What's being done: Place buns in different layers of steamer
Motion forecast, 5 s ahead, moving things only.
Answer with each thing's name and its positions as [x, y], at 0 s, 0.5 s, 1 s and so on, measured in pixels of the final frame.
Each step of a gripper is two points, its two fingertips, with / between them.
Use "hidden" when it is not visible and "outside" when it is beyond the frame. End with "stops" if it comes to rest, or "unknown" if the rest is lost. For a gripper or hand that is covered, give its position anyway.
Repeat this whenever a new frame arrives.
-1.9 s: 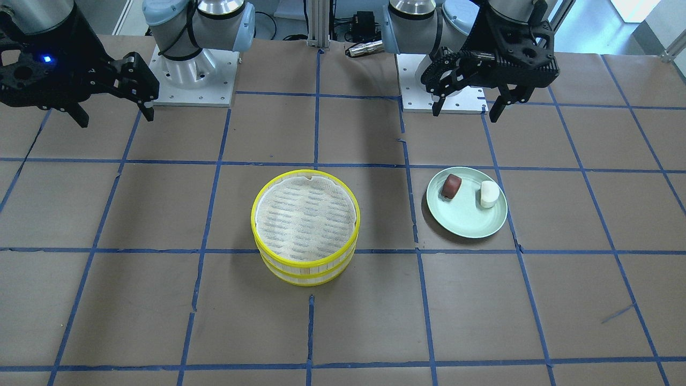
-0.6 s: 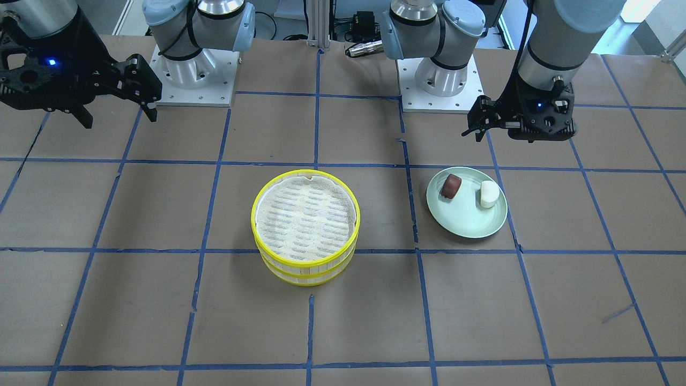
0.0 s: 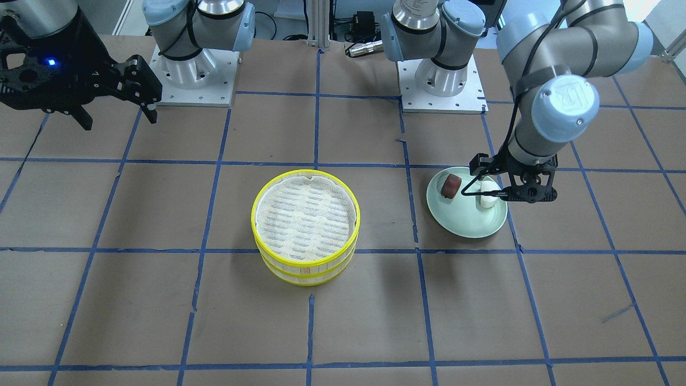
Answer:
yellow-rimmed steamer layer: [305, 221] [305, 221] [305, 221] [305, 221] [305, 221] [305, 221] [273, 224] [241, 227] [209, 230] [188, 229] [177, 227]
white bun: [489, 194] [489, 194] [489, 194] [489, 194] hidden hidden hidden hidden [473, 217] [398, 219] [369, 227]
robot's left gripper: [522, 175]/[480, 175] [517, 185]/[479, 185] [507, 186]/[471, 186] [501, 188]/[470, 188] [491, 190]/[482, 190] [501, 199]/[498, 199] [512, 202]/[508, 202] [509, 203]/[507, 203] [477, 207]/[476, 207] [401, 210]/[399, 210] [323, 210]/[322, 210]
robot's right gripper: [153, 121]/[93, 127] [166, 147]/[107, 152] [251, 201]/[199, 205] [272, 219]/[229, 223] [269, 218]/[234, 221] [258, 218]/[246, 218] [249, 216]/[245, 216] [221, 217]/[218, 217] [157, 225]/[154, 225] [132, 226]/[128, 226] [106, 224]/[102, 224]

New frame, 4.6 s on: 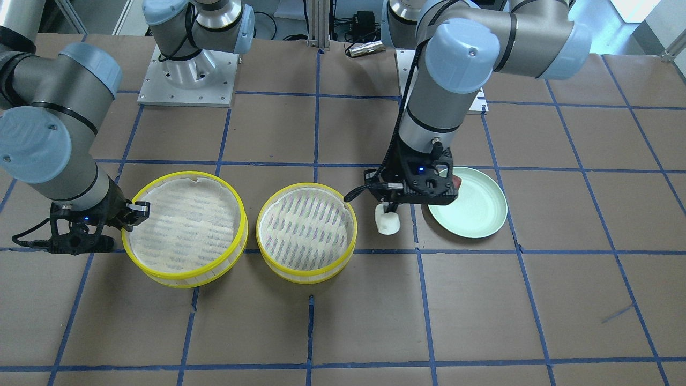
yellow-rimmed steamer layer: [185, 228] [176, 227] [166, 225] [157, 223] [170, 223] [184, 224] [219, 225] [263, 224] [280, 222] [296, 220] [304, 218]
white bun: [387, 220] [366, 229] [345, 237] [324, 246] [322, 249] [322, 251] [322, 252] [322, 252] hidden hidden hidden
robot's left gripper: [389, 210]/[387, 210] [318, 210]/[317, 210] [317, 214]/[307, 214] [368, 218]/[325, 219] [459, 196]/[414, 195] [473, 176]/[432, 176] [472, 169]/[433, 169] [470, 178]/[434, 178] [468, 187]/[433, 186] [463, 184]/[437, 184] [455, 186]/[446, 186]
robot's right gripper: [129, 226]/[125, 226] [104, 224]/[100, 224] [100, 223]/[96, 224] [100, 223]/[96, 223] [102, 221]/[98, 221] [129, 218]/[125, 218] [182, 213]/[178, 212] [215, 207]/[212, 206] [248, 203]/[245, 202] [251, 203]/[248, 203] [254, 202]/[251, 202]

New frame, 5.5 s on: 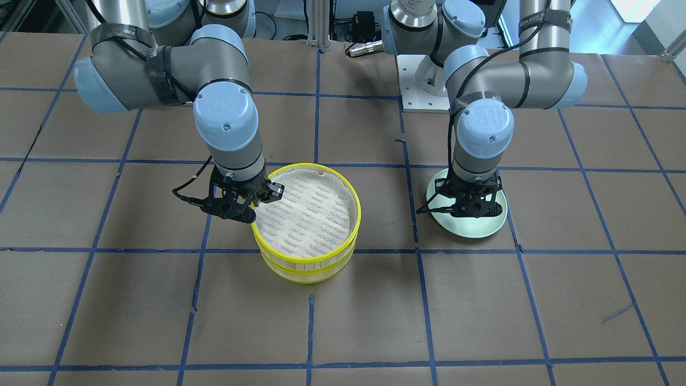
brown bun: hidden hidden [471, 193] [468, 189] [457, 184] [441, 179] [426, 174] [393, 185] [350, 207] [307, 229] [309, 239]
robot's left gripper: [464, 199]/[460, 199] [472, 192]/[467, 192] [473, 187]/[469, 187] [470, 183]/[466, 183] [460, 178]/[455, 178] [454, 176]/[450, 175] [441, 171]/[437, 171] [381, 175]/[377, 174] [310, 203]/[306, 202] [314, 203]/[288, 199] [389, 191]/[342, 185]
robot's right gripper: [256, 201]/[253, 201] [255, 202]/[251, 201] [255, 202]/[252, 202] [256, 204]/[253, 203] [257, 203]/[253, 202] [261, 207]/[233, 200] [205, 201]/[156, 194] [178, 164]/[122, 158] [184, 141]/[127, 137] stops

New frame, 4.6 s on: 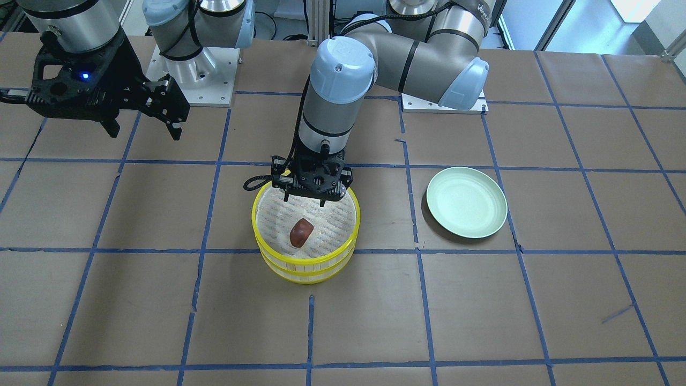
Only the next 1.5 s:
brown bun: [301, 232] [310, 240] [316, 246] [316, 246]
robot's left gripper: [319, 202]/[288, 198] [408, 185]/[361, 180] [496, 122]/[444, 121] [505, 103]/[453, 102]

